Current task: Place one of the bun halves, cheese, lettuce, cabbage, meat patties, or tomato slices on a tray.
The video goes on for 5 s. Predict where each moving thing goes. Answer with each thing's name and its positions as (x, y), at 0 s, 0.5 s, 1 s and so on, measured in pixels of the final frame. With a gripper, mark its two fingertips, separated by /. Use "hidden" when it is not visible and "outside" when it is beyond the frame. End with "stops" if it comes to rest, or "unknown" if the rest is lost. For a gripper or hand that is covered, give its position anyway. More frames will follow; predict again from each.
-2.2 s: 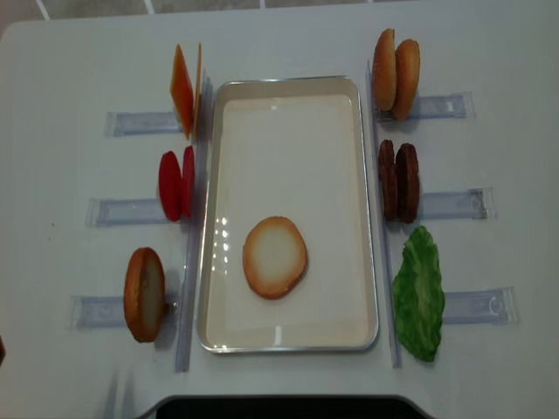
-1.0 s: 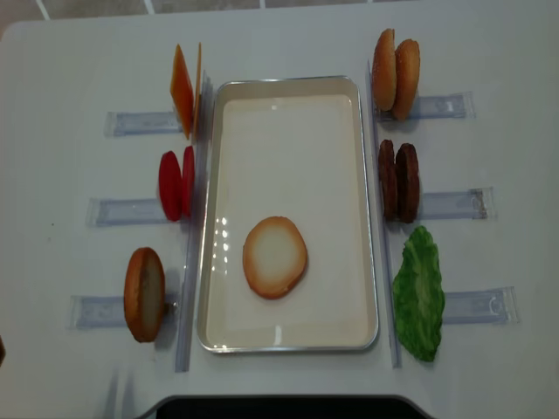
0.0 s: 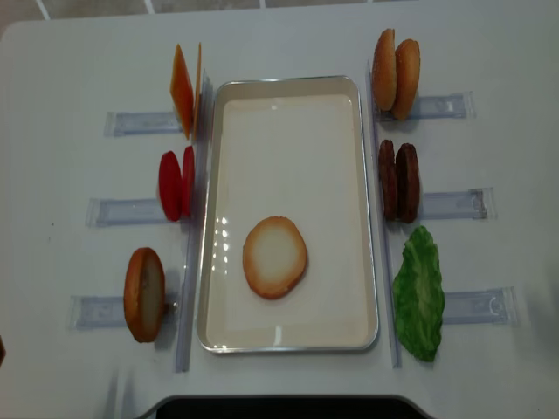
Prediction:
black robot gripper: outside outside outside outside (480, 269)/(501, 276) (454, 301)/(476, 313) (439, 291)/(457, 303) (403, 275)/(421, 290) (387, 272)/(407, 286) (385, 279)/(404, 295) (386, 287)/(405, 302)

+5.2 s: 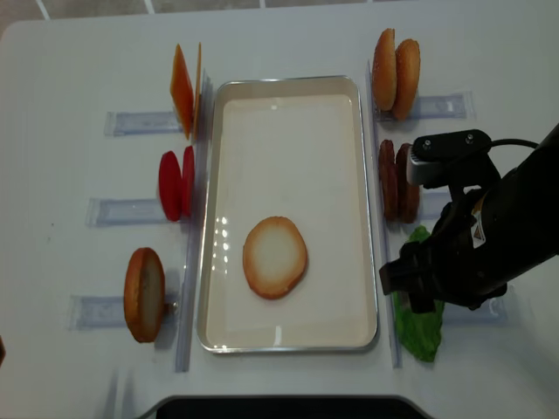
green lettuce leaf: (422, 291) (419, 291) (420, 290) (422, 293) (416, 284) (417, 274) (416, 259) (391, 245) (313, 245) (250, 260) (258, 243)
black robot gripper: (386, 290)/(405, 304) (387, 284)/(398, 291) (389, 276)/(395, 280) (391, 276)/(397, 280) (387, 272)/(393, 275) (387, 259)/(393, 263) (385, 241)/(391, 244) (367, 228)/(373, 232) (307, 227)/(312, 233) (257, 245)/(262, 252) (264, 229)/(268, 235)

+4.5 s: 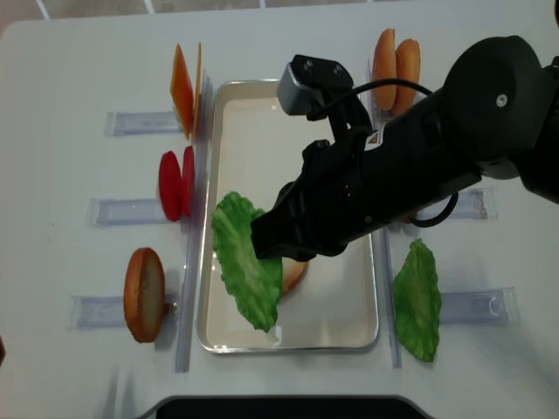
green lettuce leaf: (247, 261) (257, 243) (246, 244) (242, 237) (255, 222) (258, 232) (261, 242) (262, 248) (263, 250) stops
black robot gripper: (255, 245)/(260, 252) (263, 229)/(268, 235) (256, 229)/(260, 236) (254, 221)/(258, 229) (265, 206)/(268, 214) (267, 217)/(271, 224) (270, 227)/(274, 234) (272, 233)/(276, 240) (273, 236)/(276, 243) (274, 236)/(278, 243) (272, 236)/(289, 245)

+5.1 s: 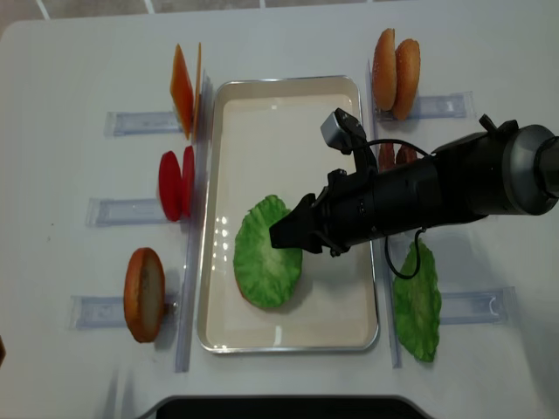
black robot gripper: (270, 237)/(297, 247) (272, 226)/(307, 243) (309, 224)/(339, 244) (370, 232)/(393, 257) (459, 262)/(478, 278) (528, 251)/(543, 270) outside outside outside outside outside

